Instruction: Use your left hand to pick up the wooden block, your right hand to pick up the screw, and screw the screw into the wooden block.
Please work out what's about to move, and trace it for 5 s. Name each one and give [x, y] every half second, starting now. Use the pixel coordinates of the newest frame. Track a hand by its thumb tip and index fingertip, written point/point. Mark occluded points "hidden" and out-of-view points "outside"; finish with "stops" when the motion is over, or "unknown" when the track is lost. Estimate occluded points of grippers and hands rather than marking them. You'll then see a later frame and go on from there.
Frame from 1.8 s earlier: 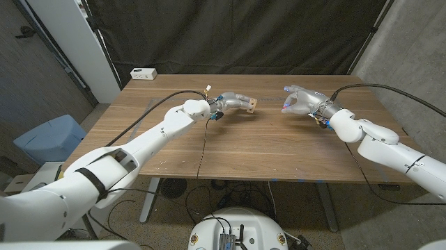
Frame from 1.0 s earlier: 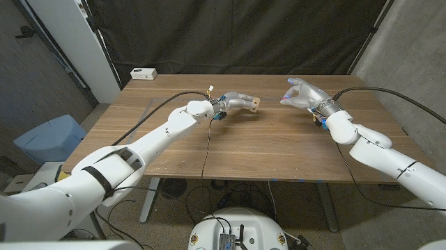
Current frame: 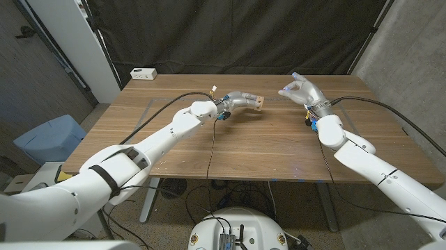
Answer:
wooden block: [259, 103] [260, 103] [262, 103] [264, 103] [266, 102] [267, 102] stops
red-headed screw: [284, 90] [282, 87] [281, 84] [280, 83] [279, 82] [278, 81] [276, 81] stops
left hand: [259, 105]/[259, 99] [260, 104]/[260, 99] [262, 104]/[262, 99] [263, 104]/[264, 99] [265, 104]/[266, 98] [267, 104]/[267, 98] stops
right hand: [279, 92]/[284, 89] [277, 89]/[283, 87] [276, 86]/[282, 84] [275, 84]/[282, 83] [274, 82]/[281, 82] [273, 81]/[279, 81] stops

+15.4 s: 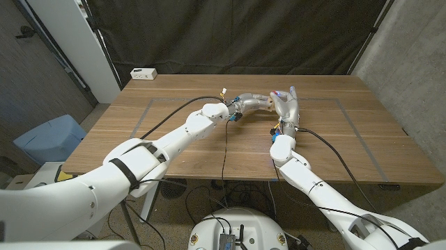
right hand: [271, 93]/[276, 92] [270, 94]/[276, 92] [270, 94]/[277, 92] [270, 93]/[277, 91] [270, 92]/[278, 89] [271, 90]/[279, 86] [272, 87]/[281, 83] [273, 86]/[281, 80] [273, 85]/[280, 78] stops

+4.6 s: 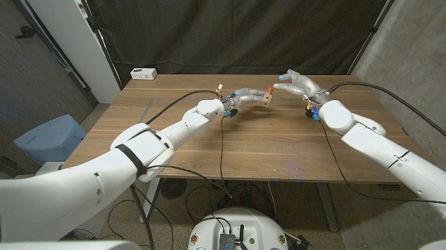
right hand: [275, 85]/[279, 78] [275, 85]/[279, 77] [277, 85]/[279, 77] [278, 85]/[279, 77] [278, 86]/[279, 77] [277, 87]/[277, 79] [277, 89]/[277, 81] [276, 90]/[276, 83] [276, 92]/[276, 85] stops

